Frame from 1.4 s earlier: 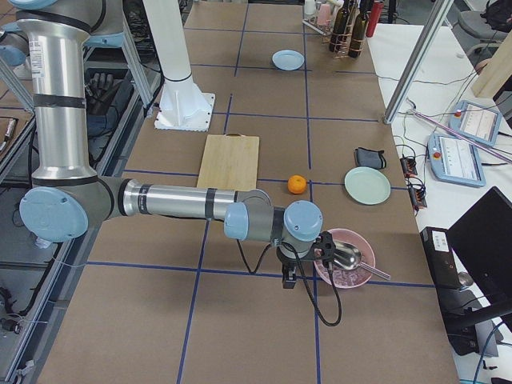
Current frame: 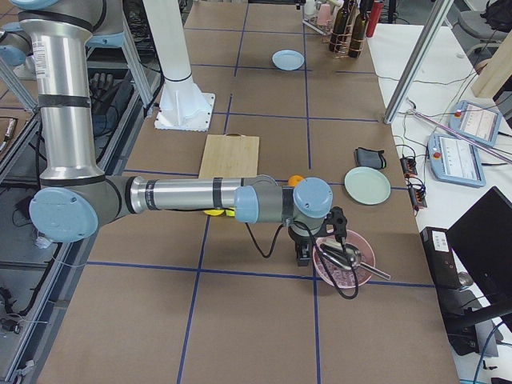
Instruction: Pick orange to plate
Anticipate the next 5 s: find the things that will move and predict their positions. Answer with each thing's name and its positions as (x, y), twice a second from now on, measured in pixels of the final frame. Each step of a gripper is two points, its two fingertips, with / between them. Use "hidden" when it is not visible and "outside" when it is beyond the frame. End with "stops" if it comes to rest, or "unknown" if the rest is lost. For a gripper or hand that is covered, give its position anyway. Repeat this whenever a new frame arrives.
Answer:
light blue plate: (288, 60) (288, 60) (288, 60) (288, 60) (288, 60) (288, 60) (288, 60) (288, 59) (294, 54) (296, 60) (295, 80)
robot's left gripper: (302, 4)/(297, 10) (298, 19)/(293, 24) (293, 34)/(291, 40) (290, 43)/(288, 49) (289, 47)/(288, 53) (288, 50)/(287, 55) (287, 52)/(286, 55) (287, 52)/(287, 53) (289, 44)/(289, 45) (300, 47)/(300, 47) (292, 75)/(292, 75)
robot's right gripper: (296, 231)/(299, 259) (301, 222)/(307, 249) (304, 218)/(308, 244) (306, 216)/(310, 242) (307, 215)/(310, 242) (307, 215)/(310, 242) (307, 215)/(310, 241) (309, 211)/(311, 238) (312, 201)/(314, 226) (312, 181)/(312, 204) (310, 168)/(310, 189)

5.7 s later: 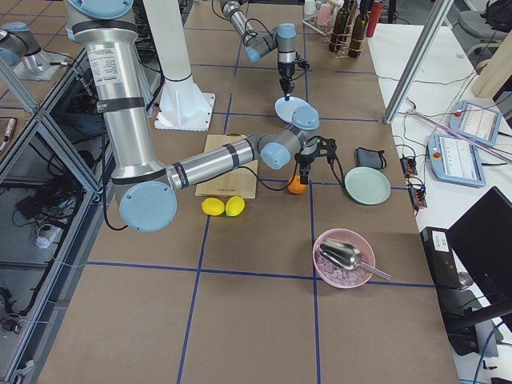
orange: (297, 185) (297, 185) (297, 185) (297, 185) (297, 185) (297, 185) (297, 184) (297, 184) (297, 162) (297, 138) (294, 126)
robot's left gripper: (285, 101)/(286, 101) (286, 99)/(288, 100) (296, 81)/(301, 86) (299, 76)/(304, 79) (298, 74)/(303, 78) (298, 74)/(303, 78) (297, 74)/(302, 78) (297, 74)/(302, 78) (302, 65)/(306, 69) (309, 40)/(307, 46) (307, 30)/(302, 38)
robot's right gripper: (305, 163)/(304, 183) (303, 163)/(303, 183) (299, 168)/(299, 186) (294, 173)/(294, 191) (295, 172)/(296, 189) (297, 176)/(297, 192) (299, 175)/(300, 191) (299, 177)/(299, 191) (298, 166)/(299, 179) (300, 129)/(299, 143) (297, 112)/(295, 123)

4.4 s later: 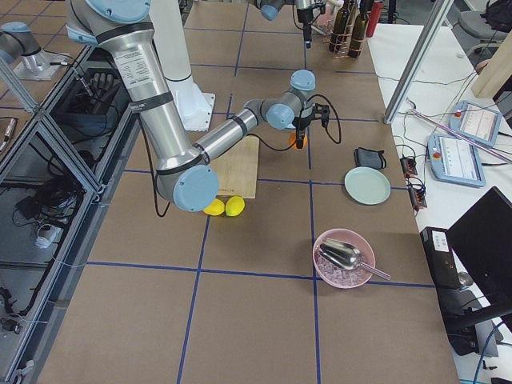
orange: (298, 140) (294, 128) (291, 116) (290, 112) stops
robot's left gripper: (309, 43)/(307, 49) (307, 32)/(303, 39) (309, 24)/(304, 32) (309, 22)/(305, 30) (308, 16)/(305, 24) (306, 8)/(302, 17) outside/(298, 1) outside stops
robot's right gripper: (300, 134)/(299, 148) (298, 113)/(296, 125) (293, 109)/(291, 120) (293, 108)/(290, 118) (295, 102)/(293, 114) (302, 101)/(300, 114) (303, 112)/(304, 126) (309, 139)/(312, 157) (306, 179)/(312, 201) (299, 221)/(305, 248) (293, 239)/(298, 267)

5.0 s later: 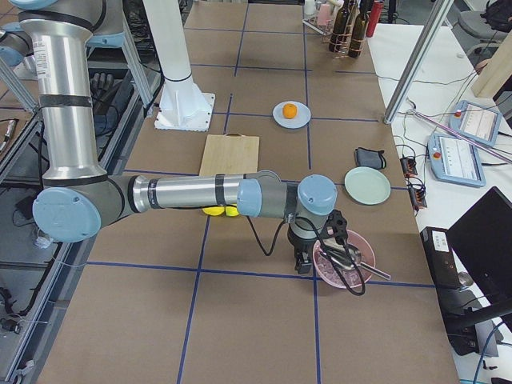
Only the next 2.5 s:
robot's right gripper: (293, 239)/(298, 267) (288, 247)/(291, 276) (289, 247)/(290, 276) (290, 247)/(292, 276) stops

